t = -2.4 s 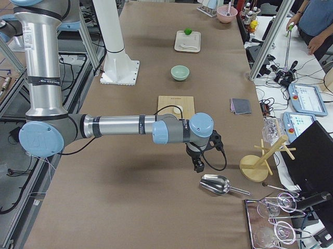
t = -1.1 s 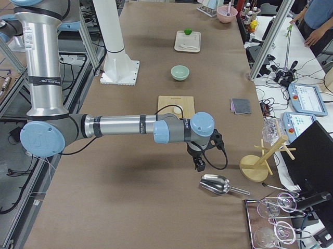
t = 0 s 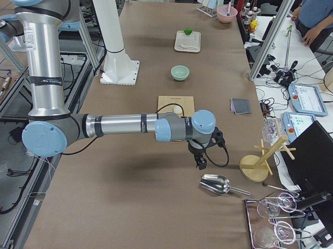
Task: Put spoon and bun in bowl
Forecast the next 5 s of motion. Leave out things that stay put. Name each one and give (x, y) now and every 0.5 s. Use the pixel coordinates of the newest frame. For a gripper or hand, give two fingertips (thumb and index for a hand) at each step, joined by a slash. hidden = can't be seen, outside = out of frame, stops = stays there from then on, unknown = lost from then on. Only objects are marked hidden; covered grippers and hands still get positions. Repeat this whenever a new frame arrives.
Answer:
robot's left gripper: outside outside outside/(181, 2) (187, 6)/(187, 10) (189, 22)/(190, 25) (190, 36)/(190, 40) (189, 44)/(188, 49) (188, 47)/(188, 50) (188, 48)/(188, 49) (190, 48)/(190, 49) (191, 51)/(191, 52)
robot's right gripper: (191, 149)/(198, 166) (191, 146)/(198, 163) (191, 136)/(199, 152) (187, 118)/(193, 132) (182, 106)/(186, 118) (179, 99)/(184, 110) (178, 99)/(183, 109) (177, 99)/(182, 109) (177, 98)/(182, 109) (177, 100)/(181, 110) (176, 106)/(180, 113)

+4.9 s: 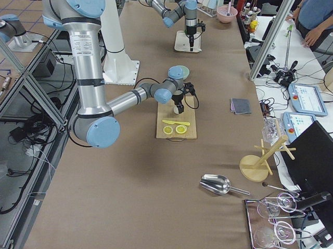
white bun: (178, 109) (180, 103) (182, 97) (181, 87) (180, 77) (180, 73) (180, 75) stops
white spoon: (188, 47) (190, 54) (191, 60) (189, 65) (186, 69) stops
human hand on the right: (304, 40)/(302, 46) (302, 42)/(301, 47) (300, 44)/(301, 48) (300, 44)/(301, 48) (300, 44)/(301, 49) (302, 44)/(303, 49) (307, 44)/(307, 48) (311, 44)/(310, 48) (311, 43)/(311, 47) stops
robot's left gripper: (191, 51)/(191, 52) (191, 54)/(191, 55) (189, 62)/(189, 63) (183, 68)/(183, 69) (184, 54)/(185, 57) (187, 39)/(188, 43) (188, 38)/(190, 42) (190, 36)/(192, 40) (196, 23)/(195, 28) (192, 9)/(191, 13) (188, 0)/(186, 4)
robot's right gripper: (176, 105)/(180, 113) (178, 109)/(178, 111) (181, 96)/(182, 98) (182, 85)/(182, 86) (181, 74)/(181, 75) (180, 67)/(181, 69) (180, 64)/(182, 73) (184, 67)/(187, 77) (194, 92)/(198, 104) (201, 124)/(207, 138) (204, 146)/(210, 162)

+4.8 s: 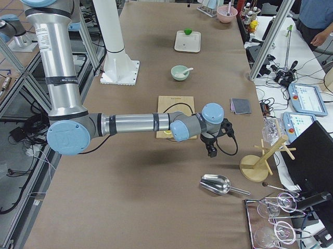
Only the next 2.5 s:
robot's left gripper: (189, 4)/(188, 8) outside/(184, 3) (183, 0)/(182, 4) stops
robot's right gripper: (203, 139)/(209, 154) (203, 148)/(209, 164) (202, 149)/(207, 166) (200, 152)/(205, 169) stops

